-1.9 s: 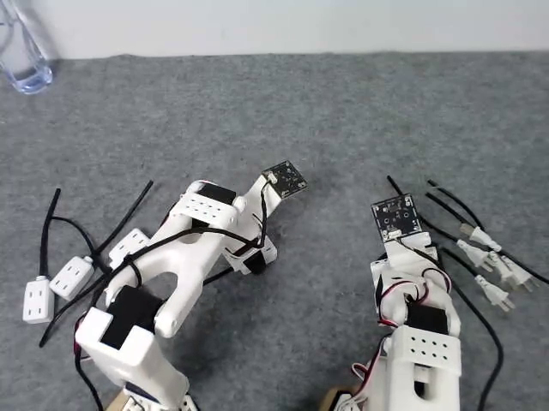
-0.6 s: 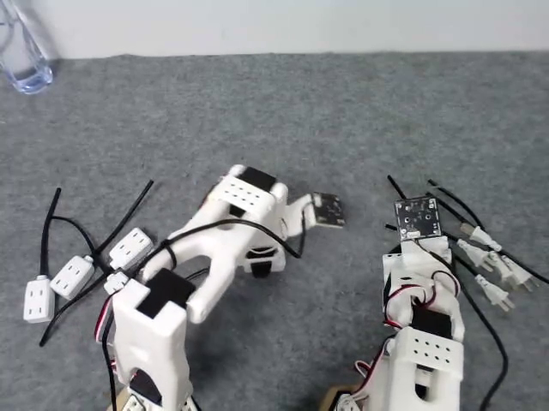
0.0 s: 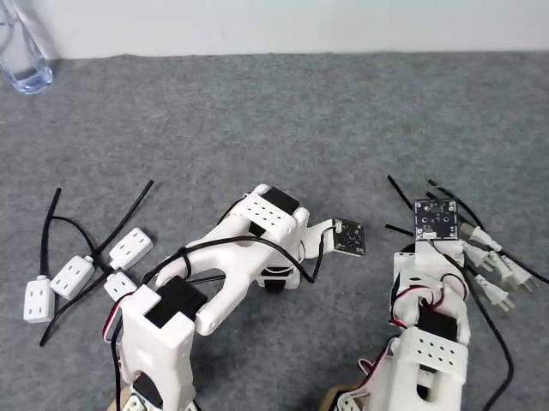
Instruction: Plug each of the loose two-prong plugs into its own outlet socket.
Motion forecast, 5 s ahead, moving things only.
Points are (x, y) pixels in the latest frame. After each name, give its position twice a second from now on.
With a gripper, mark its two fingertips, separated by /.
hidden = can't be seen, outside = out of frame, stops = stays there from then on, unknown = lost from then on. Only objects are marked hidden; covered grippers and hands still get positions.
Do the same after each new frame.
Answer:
left gripper: (274, 290)/(275, 264) (274, 301)/(275, 263) (300, 250)/(289, 217) (240, 178)/(196, 162) (67, 123)/(5, 137) (34, 170)/(10, 200) (110, 200)/(63, 220) (153, 228)/(113, 243) (178, 241)/(137, 251) stops
right gripper: (416, 243)/(427, 243) (416, 243)/(427, 243) (418, 243)/(429, 243) (419, 243)/(431, 243) (418, 241)/(429, 242) (417, 232)/(431, 234) (417, 223)/(436, 226) (434, 246)/(459, 243) (492, 276)/(522, 271) (488, 295)/(507, 280) (483, 300)/(498, 284)

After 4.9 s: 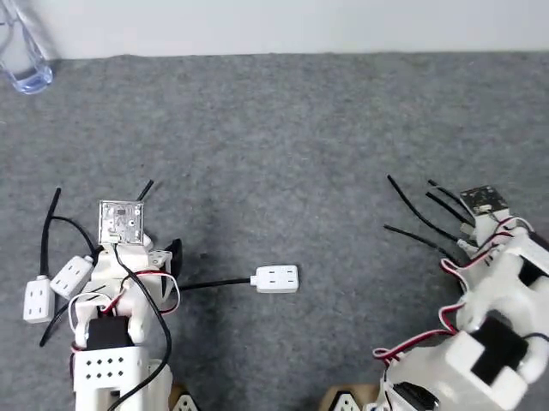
white two-prong plug with black cord: (490, 293) (489, 293) (432, 274) (376, 254) (349, 256) (323, 257) (316, 256) (315, 255) (315, 254) (316, 254) hidden
left gripper: (178, 239)/(138, 251) (178, 239)/(138, 251) (178, 239)/(138, 251) (178, 239)/(138, 251) (178, 238)/(138, 250) (178, 237)/(137, 250) (164, 234)/(125, 248) (147, 229)/(109, 247) (127, 223)/(92, 244) (122, 220)/(88, 242) (131, 221)/(96, 241)
right gripper: (483, 300)/(498, 283) (483, 299)/(495, 286) (429, 272)/(441, 269) (375, 246)/(388, 253) (348, 245)/(362, 251) (322, 243)/(336, 249) (318, 249)/(324, 247) (321, 256)/(316, 245) (323, 262)/(312, 245) (325, 263)/(313, 245) (343, 254)/(335, 238)

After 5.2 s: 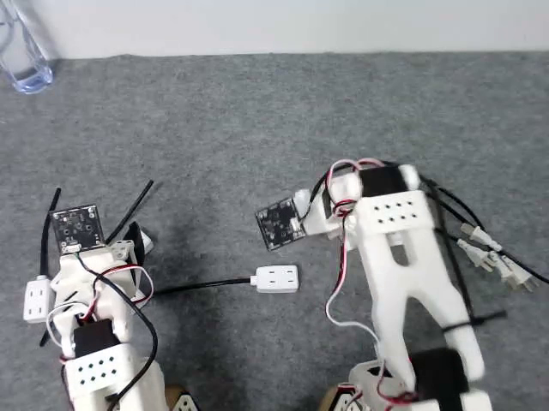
white two-prong plug with black cord: hidden hidden (354, 294) (351, 286) (353, 277) (355, 269) (351, 268) (347, 269) (349, 271) (354, 277) (348, 273)
left gripper: (135, 222)/(99, 241) (135, 222)/(99, 241) (135, 222)/(99, 241) (135, 222)/(99, 241) (135, 222)/(100, 241) (136, 222)/(101, 241) (142, 223)/(106, 241) (147, 224)/(111, 241) stops
right gripper: (355, 247)/(348, 234) (379, 257)/(375, 241) (363, 301)/(356, 284) (355, 293)/(350, 277) (355, 283)/(351, 268) (355, 277)/(353, 261) (355, 278)/(355, 261) (356, 284)/(357, 262) (359, 297)/(357, 264) (358, 300)/(356, 269) (356, 289)/(354, 264)

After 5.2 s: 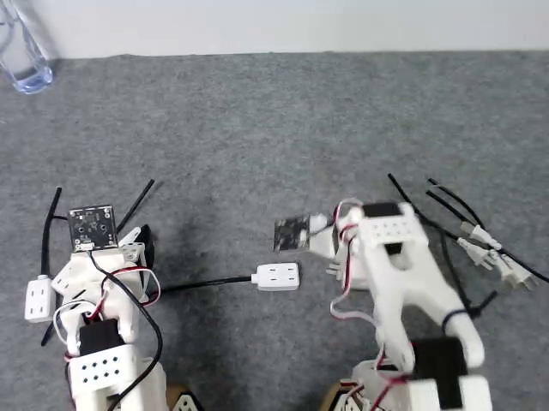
left gripper: (147, 224)/(111, 241) (147, 224)/(111, 241) (147, 224)/(111, 241) (147, 224)/(111, 241) (147, 224)/(111, 241) (147, 224)/(111, 241) (147, 224)/(111, 241) (147, 224)/(111, 241) (155, 222)/(119, 239) (194, 210)/(159, 225) (234, 199)/(199, 211)
right gripper: (355, 285)/(353, 262) (358, 285)/(356, 262) (360, 285)/(359, 261) (359, 284)/(361, 265) (356, 282)/(358, 265) (355, 279)/(356, 262) (353, 276)/(354, 259) (353, 275)/(354, 259) (352, 275)/(353, 259) (344, 272)/(347, 256) (335, 269)/(341, 253)

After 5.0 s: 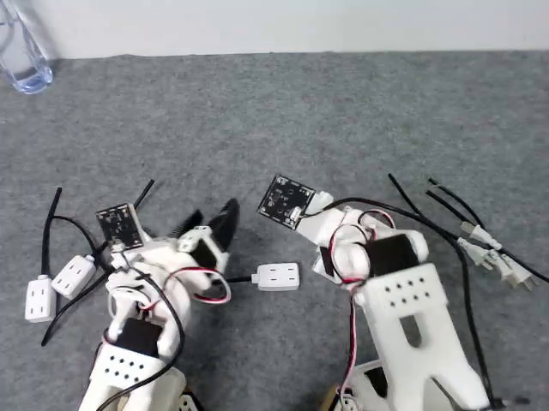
left gripper: (234, 199)/(199, 211) (285, 237)/(251, 229) (283, 238)/(250, 227) (279, 239)/(243, 226) (279, 240)/(242, 226) (260, 226)/(224, 220) (236, 209)/(203, 211) (176, 208)/(138, 227) (151, 224)/(114, 241) stops
right gripper: (335, 269)/(341, 253) (312, 273)/(318, 258) (303, 269)/(309, 253) (319, 273)/(324, 258) (326, 278)/(331, 263) (329, 277)/(334, 261) (331, 274)/(336, 258) (319, 271)/(321, 255) (311, 271)/(309, 256) (308, 274)/(304, 257) (306, 273)/(302, 257)

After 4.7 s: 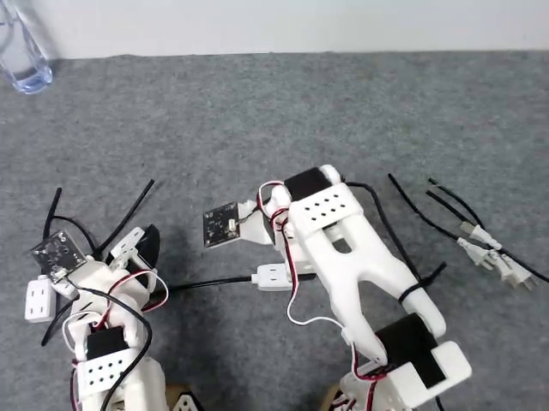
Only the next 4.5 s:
white outlet socket with black cord: (276, 277) (276, 277) (276, 277) (274, 276) (270, 273) (265, 271) (264, 271) (264, 272) (263, 275) (261, 277)
right gripper: (305, 274)/(302, 258) (306, 273)/(302, 257) (306, 272)/(303, 256) (305, 271)/(301, 256) (303, 271)/(298, 256) (300, 271)/(295, 255) (298, 272)/(293, 256) (297, 272)/(293, 256) (294, 272)/(289, 257) (290, 272)/(285, 257)

